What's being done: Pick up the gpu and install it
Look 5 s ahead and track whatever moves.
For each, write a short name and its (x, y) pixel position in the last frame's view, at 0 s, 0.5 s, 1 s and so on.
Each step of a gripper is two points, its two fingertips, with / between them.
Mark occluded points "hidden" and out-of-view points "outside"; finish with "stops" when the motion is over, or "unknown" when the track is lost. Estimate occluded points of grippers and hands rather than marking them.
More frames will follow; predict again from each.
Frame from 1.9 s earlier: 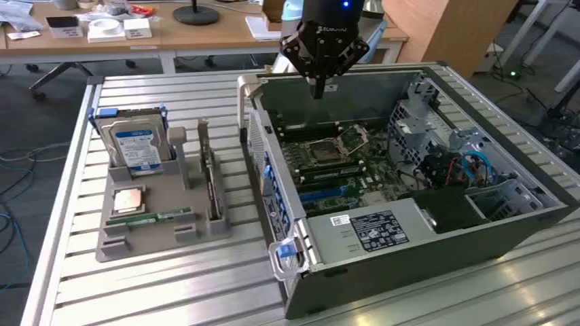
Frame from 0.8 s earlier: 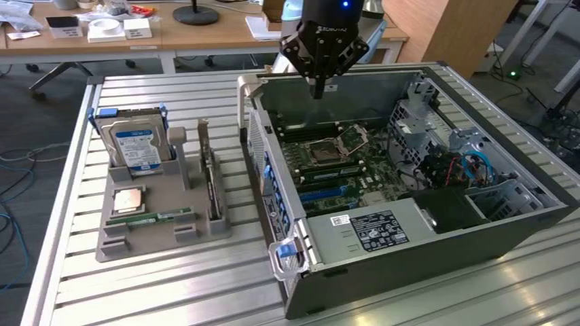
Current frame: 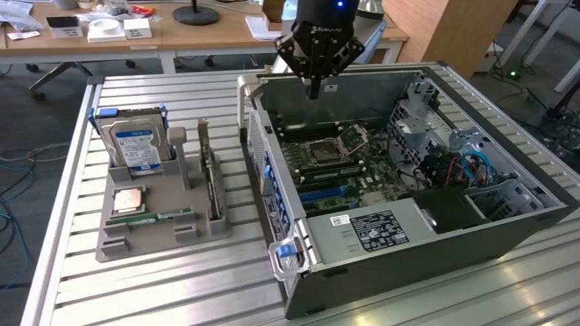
gripper: (311, 94)/(311, 94) (308, 95)/(308, 95) (304, 95)/(304, 95) (300, 96)/(300, 96) (296, 96)/(296, 96) (292, 96)/(292, 96) (287, 97)/(287, 97) (282, 97)/(282, 97) (278, 98)/(278, 98) (273, 98)/(273, 98) (269, 99)/(269, 99)

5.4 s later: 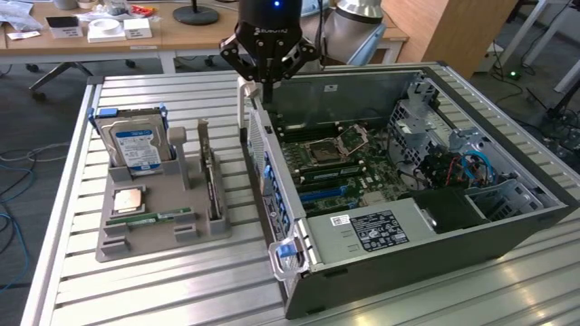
gripper: (266, 99)/(265, 99) (261, 99)/(261, 99) (257, 100)/(257, 100) (253, 100)/(252, 100) (248, 101)/(248, 101) (243, 102)/(242, 102) (237, 102)/(236, 102) (231, 103)/(230, 103) (225, 104)/(225, 104) (220, 104)/(220, 104) (215, 105)/(215, 105)

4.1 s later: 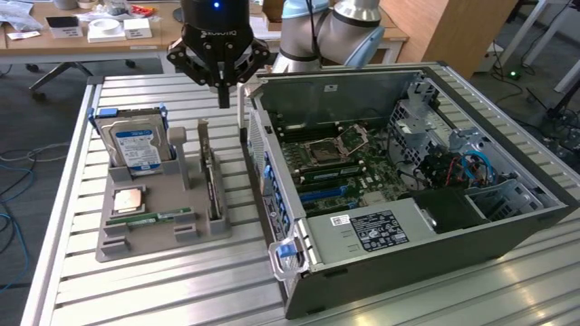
gripper: (224, 104)/(224, 104) (219, 104)/(219, 104) (214, 105)/(214, 105) (210, 106)/(209, 106) (205, 106)/(205, 106) (203, 107)/(202, 107) stops

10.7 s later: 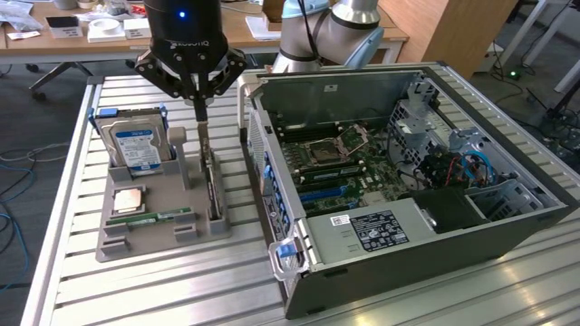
gripper: (202, 117)/(202, 117) (202, 117)/(202, 117) (203, 117)/(201, 117) (211, 116)/(193, 117) (214, 116)/(190, 117) (214, 116)/(190, 117) (214, 116)/(190, 117) (214, 120)/(191, 121) (214, 124)/(192, 126) stops

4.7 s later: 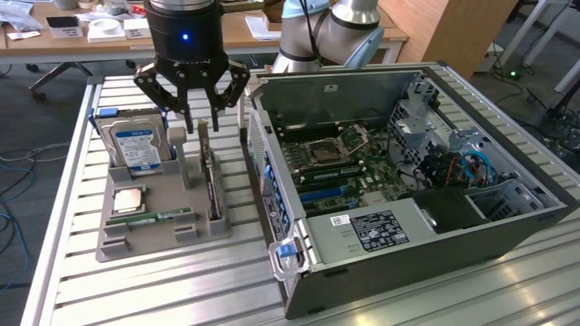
gripper: (215, 127)/(192, 129) (215, 129)/(193, 131) (215, 134)/(193, 135) (216, 137)/(194, 139) (216, 141)/(195, 142) (216, 143)/(195, 145) (216, 144)/(195, 145) (217, 146)/(196, 148) (217, 149)/(196, 150) stops

